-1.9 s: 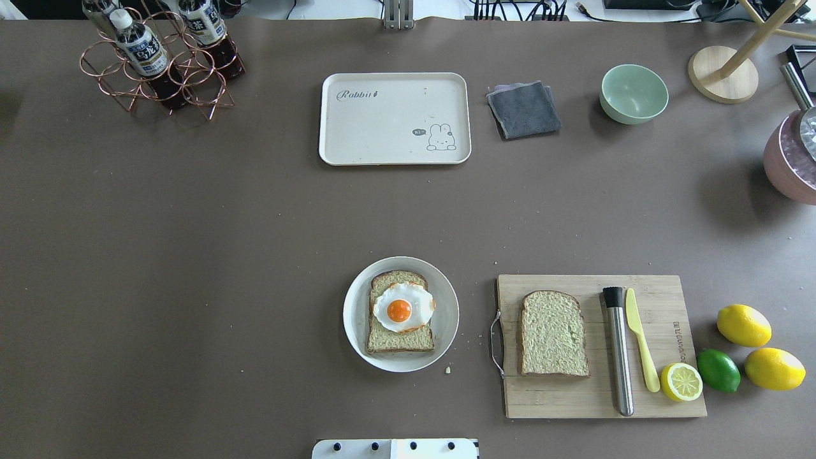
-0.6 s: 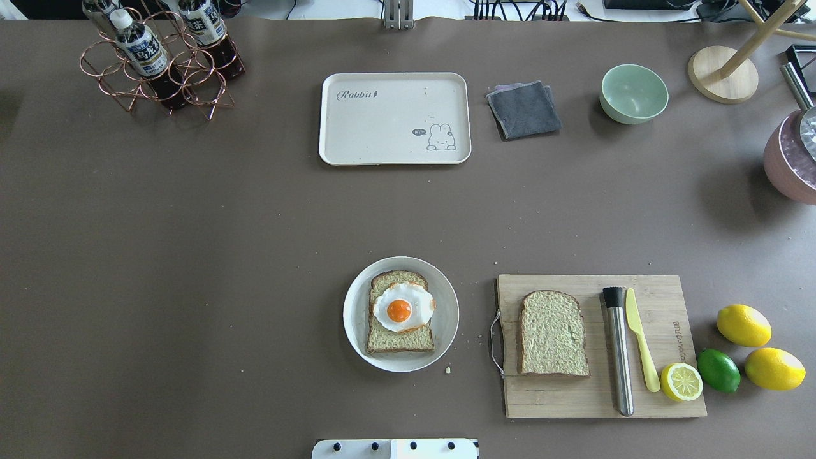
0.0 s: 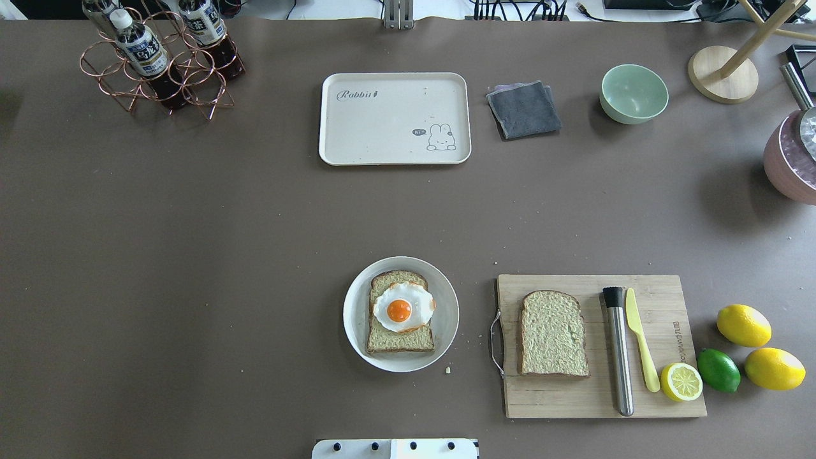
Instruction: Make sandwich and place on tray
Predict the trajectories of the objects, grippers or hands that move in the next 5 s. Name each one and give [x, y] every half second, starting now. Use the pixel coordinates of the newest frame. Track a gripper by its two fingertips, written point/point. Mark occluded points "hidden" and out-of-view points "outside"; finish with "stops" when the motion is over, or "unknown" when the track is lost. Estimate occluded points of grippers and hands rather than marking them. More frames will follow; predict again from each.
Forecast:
plain bread slice: [553, 334] [553, 334] [553, 334] [553, 334] [553, 334] [553, 334] [553, 334] [553, 334] [550, 333] [529, 325] [461, 306]
robot's right gripper: outside [773, 210]/outside [665, 246]/[711, 253] [603, 294]/[650, 302] [564, 316]/[608, 323] [565, 325]/[599, 330] [563, 333]/[591, 338] [568, 336]/[591, 340] [572, 338]/[583, 340] [562, 331]/[565, 331] [493, 309]/[496, 309]

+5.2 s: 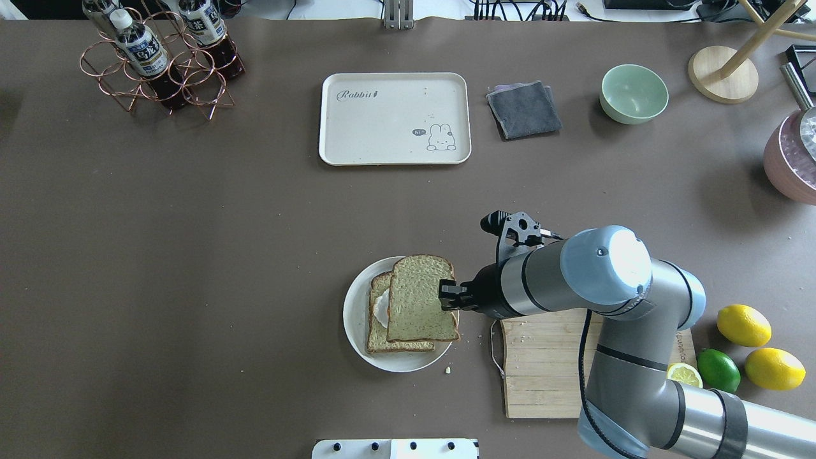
plain bread slice: [422, 298] [395, 310] stops
robot's left gripper: outside outside outside outside outside outside [134, 255]/[177, 252] [260, 305]/[300, 301] [316, 321]/[349, 318] [332, 321]/[355, 320] [341, 320]/[358, 318]
robot's right gripper: [452, 303]/[455, 304] [418, 316]/[420, 316] [420, 315]/[423, 316] [424, 316]/[426, 316] [418, 309]/[443, 314] [457, 258]/[502, 270] [527, 231]/[573, 241] [628, 229]/[674, 230] [701, 234]/[745, 229] [736, 240]/[781, 233] [741, 241]/[786, 234]

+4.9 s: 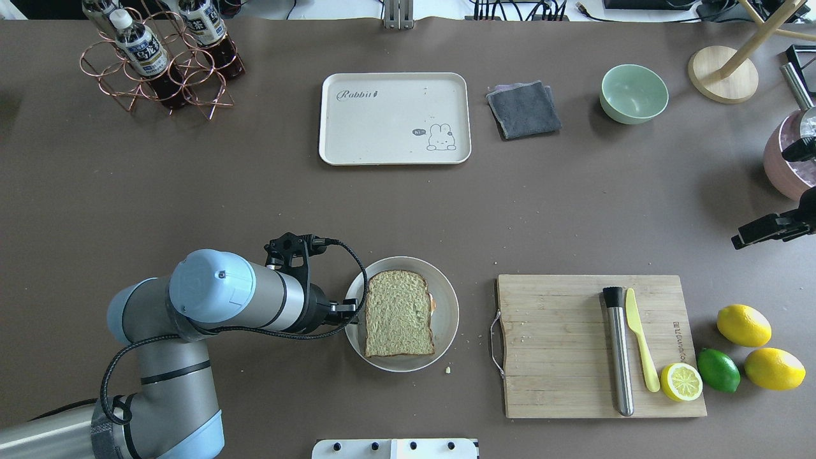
plain bread slice: [399, 314] [399, 314] [400, 314] [403, 311] [406, 303] [402, 234] [397, 161] [396, 117] [394, 107] stops
round white plate: [400, 314] [400, 314] [401, 314] [406, 310] [409, 302] [403, 234] [397, 162] [394, 117] [391, 106] stops
egg-topped bread slice: [400, 312] [400, 312] [401, 312] [404, 309] [408, 302] [402, 235] [396, 164] [395, 120] [392, 110] stops
robot's left gripper: [340, 320]/[358, 318] [343, 315]/[360, 314] [346, 315]/[357, 314] [351, 312]/[352, 312] [354, 306]/[355, 306] [342, 246]/[344, 246] [342, 165]/[343, 165] [345, 119]/[346, 119] stops

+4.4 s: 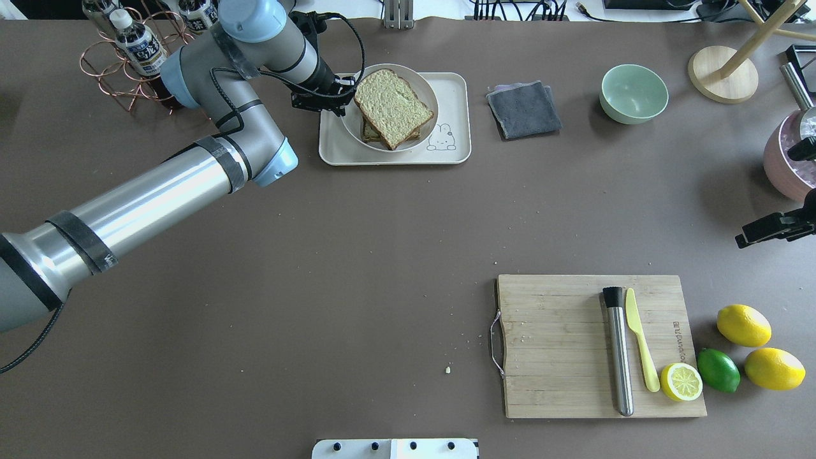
robot's left gripper: [342, 115]/[343, 114] [345, 117]/[346, 117] [339, 116]/[353, 112] [294, 124]/[312, 120] [176, 138]/[198, 136] [10, 156]/[42, 160] outside outside outside outside outside
robot's right gripper: [745, 240]/[791, 234] [746, 240]/[792, 233] [747, 240]/[793, 234] [745, 238]/[791, 231] [756, 233]/[802, 225] [811, 225]/outside outside outside outside stops

